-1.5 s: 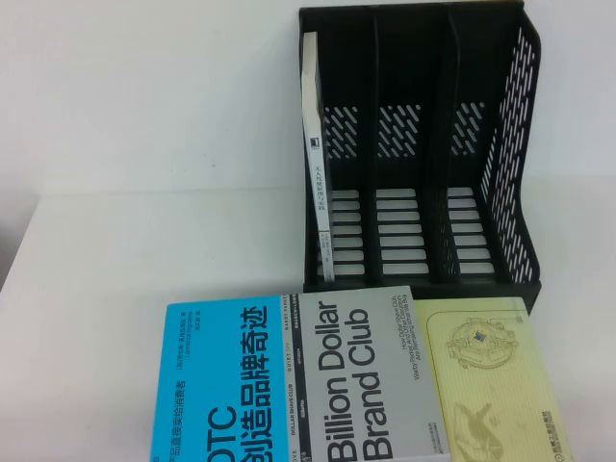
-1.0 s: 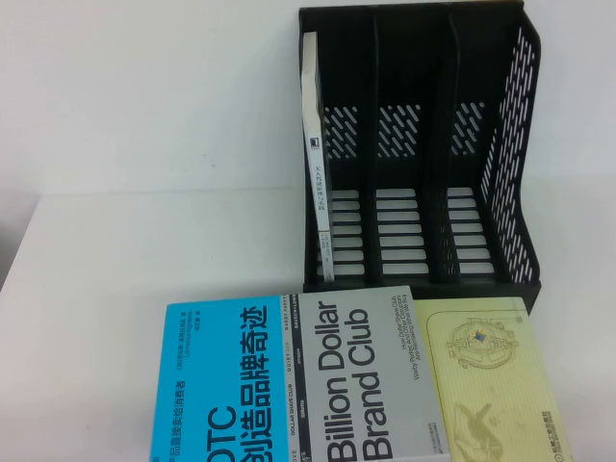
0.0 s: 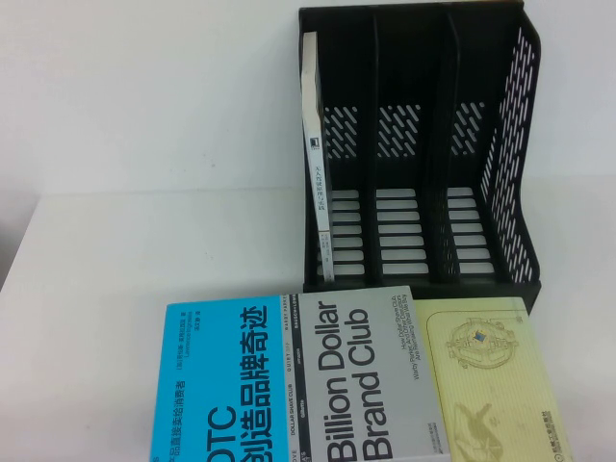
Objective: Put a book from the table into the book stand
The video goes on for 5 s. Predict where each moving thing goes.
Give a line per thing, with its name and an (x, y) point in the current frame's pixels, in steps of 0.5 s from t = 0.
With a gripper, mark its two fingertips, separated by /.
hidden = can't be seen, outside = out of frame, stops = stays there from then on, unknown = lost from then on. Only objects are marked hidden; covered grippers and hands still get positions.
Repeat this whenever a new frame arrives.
robot's left gripper: outside outside outside outside outside outside (37, 333)/(37, 333) (64, 332)/(64, 332) (106, 306)/(106, 306) (220, 237)/(221, 237) (193, 279)/(212, 255)
robot's right gripper: outside outside outside outside outside outside outside outside outside outside (593, 343)/(593, 343)

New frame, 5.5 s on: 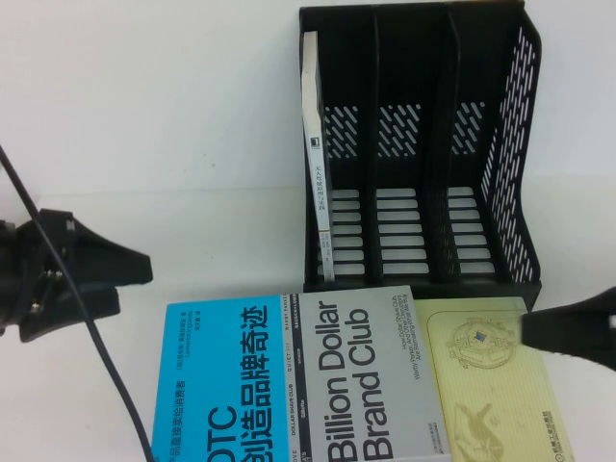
blue and grey book: (295, 387) (295, 387) (295, 387) (295, 387) (295, 387) (295, 387) (291, 387) (282, 388) (269, 387) (257, 374) (214, 346)
robot's left gripper: (130, 300)/(156, 271) (141, 332)/(165, 304) (125, 333)/(143, 300) (168, 393)/(179, 351) (172, 397)/(181, 346) (174, 403)/(182, 350) (195, 410)/(206, 360) (215, 415)/(229, 371) (211, 412)/(226, 377) (211, 376)/(220, 353) (178, 298)/(194, 283)
robot's right gripper: (521, 331)/(521, 331) (469, 348)/(469, 348) (474, 336)/(474, 336) (486, 317)/(486, 317) (488, 361)/(488, 361) (452, 410)/(452, 410) (446, 407)/(446, 407) (429, 402)/(429, 402) (399, 409)/(399, 409) (418, 423)/(418, 423) (519, 436)/(520, 436)

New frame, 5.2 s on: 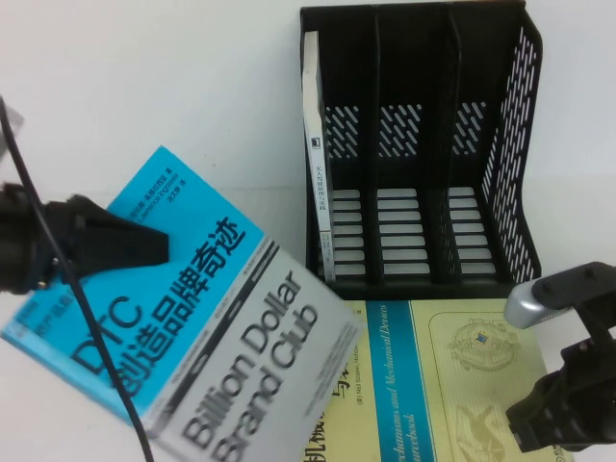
blue and grey book: (188, 332) (167, 341) (168, 321) (171, 312) (197, 289) (256, 233) (309, 177) (340, 125) (382, 127) (379, 113) (387, 116)
robot's left gripper: (156, 264)/(176, 251) (140, 264)/(163, 252) (142, 199)/(155, 192) (196, 209)/(209, 204) (187, 173)/(201, 166) (203, 115)/(217, 105) (336, 52)/(354, 41) (340, 20)/(358, 7) (359, 8)/outside (361, 6)/outside (381, 15)/outside
robot's right gripper: (523, 435)/(523, 435) (521, 434)/(521, 434) (473, 446)/(473, 446) (453, 437)/(453, 437) (438, 442)/(438, 442) (460, 436)/(460, 436) (605, 396)/(605, 396) outside outside outside outside

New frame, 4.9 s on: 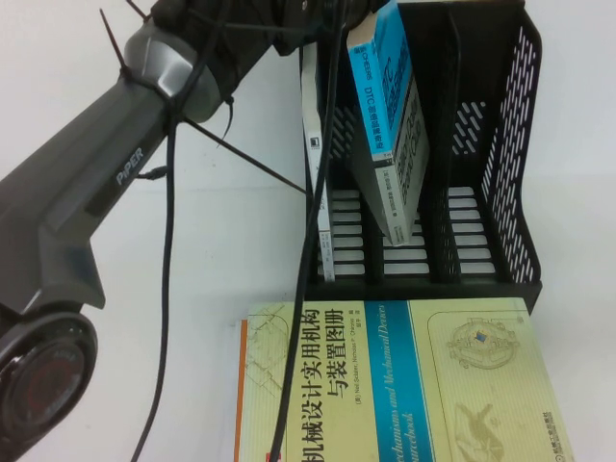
blue and grey book: (387, 115) (387, 117) (421, 89) (432, 61) (451, 39) (479, 15) (457, 12) (426, 21) (414, 58) (423, 103) (422, 132)
black book stand: (419, 154) (421, 154) (436, 154) (444, 155) stops
robot's left gripper: (377, 16)/(393, 1) (409, 10)/outside outside outside outside outside outside outside outside outside (409, 35)/(426, 21)

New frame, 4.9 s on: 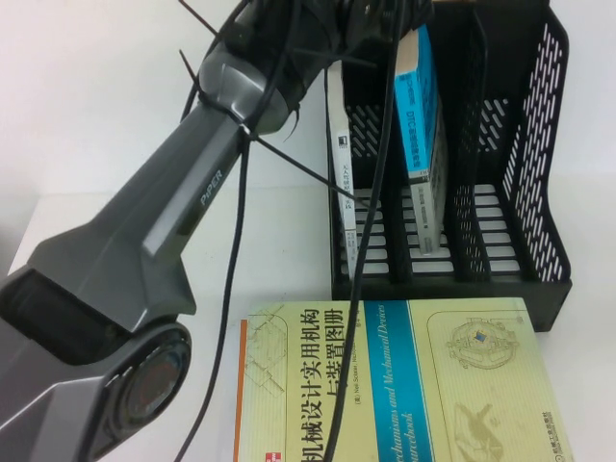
blue and grey book: (422, 130) (422, 142) (422, 154) stops
robot's left gripper: (409, 30)/(425, 16) (416, 51)/(433, 40) (403, 44)/(437, 27) outside outside (230, 96)/(231, 96) (176, 131)/(177, 132) (201, 116)/(201, 116) (87, 223)/(88, 223) outside outside

